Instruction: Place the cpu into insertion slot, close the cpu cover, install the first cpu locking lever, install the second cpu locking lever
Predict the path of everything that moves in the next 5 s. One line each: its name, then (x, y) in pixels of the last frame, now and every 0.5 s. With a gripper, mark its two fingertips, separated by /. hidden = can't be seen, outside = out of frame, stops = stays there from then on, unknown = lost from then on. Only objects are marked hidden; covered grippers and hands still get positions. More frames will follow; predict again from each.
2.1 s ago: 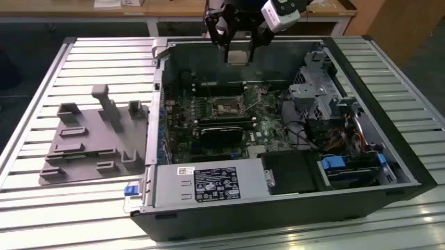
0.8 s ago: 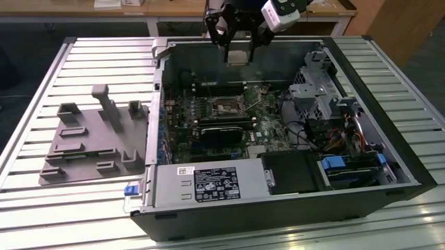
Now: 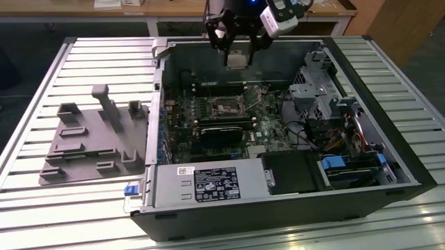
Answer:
silver square CPU: (237, 63) (237, 65) (236, 67) (236, 71) (236, 74) (236, 75) (236, 76) (236, 77) (236, 78) stops
gripper: (246, 68)/(227, 68) (246, 71)/(227, 71) (246, 73)/(227, 73) (246, 77)/(227, 76) (246, 79)/(227, 77) (246, 81)/(228, 78) (247, 83)/(228, 78) (247, 84)/(229, 78) (247, 85)/(230, 79) (247, 87)/(231, 79) (247, 89)/(232, 80)

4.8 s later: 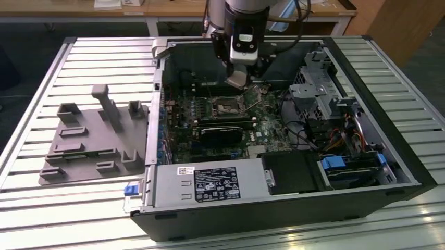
silver square CPU: (237, 80) (237, 81) (237, 83) (237, 84) (238, 85) (238, 86) (238, 87) (238, 87) (238, 89) (237, 91) (236, 93)
gripper: (247, 88)/(231, 80) (247, 90)/(232, 81) (247, 92)/(233, 82) (246, 93)/(234, 83) (246, 95)/(235, 84) (246, 96)/(236, 84) (245, 97)/(237, 85) (245, 99)/(238, 86) (244, 100)/(238, 88) (243, 102)/(238, 89) (242, 104)/(237, 91)

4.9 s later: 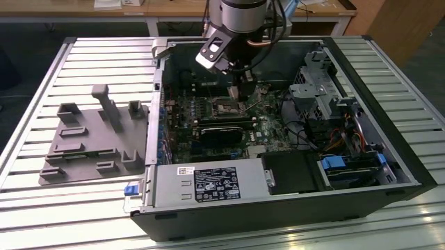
silver square CPU: (236, 92) (235, 94) (234, 96) (233, 98) (232, 100) (231, 101) (231, 102) (230, 103) stops
gripper: (242, 103)/(237, 91) (240, 105)/(237, 92) (238, 106)/(235, 94) (237, 108)/(234, 95) (236, 109)/(233, 97) (235, 111)/(232, 99) (234, 112)/(231, 100) (233, 112)/(230, 100) (232, 113)/(229, 101) stops

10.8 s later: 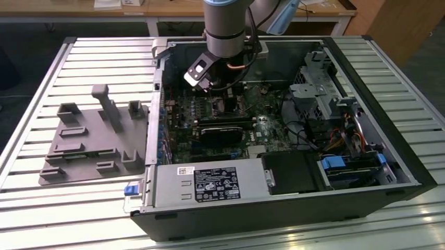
gripper: (229, 115)/(226, 101) (229, 115)/(226, 101) (228, 113)/(226, 103) (228, 110)/(227, 107) (227, 108)/(227, 108) (227, 108)/(227, 108) (228, 108)/(228, 108) (228, 106)/(228, 106) (228, 104)/(228, 104) (228, 101)/(228, 101) (229, 98)/(229, 98)

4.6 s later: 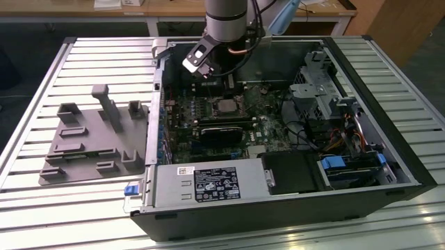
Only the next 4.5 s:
gripper: (229, 100)/(229, 100) (229, 97)/(229, 97) (230, 96)/(230, 96) (231, 96)/(231, 96) (231, 95)/(231, 95) (231, 94)/(231, 94) (231, 94)/(231, 94) (231, 94)/(231, 94) (233, 94)/(233, 94) (235, 94)/(235, 94)

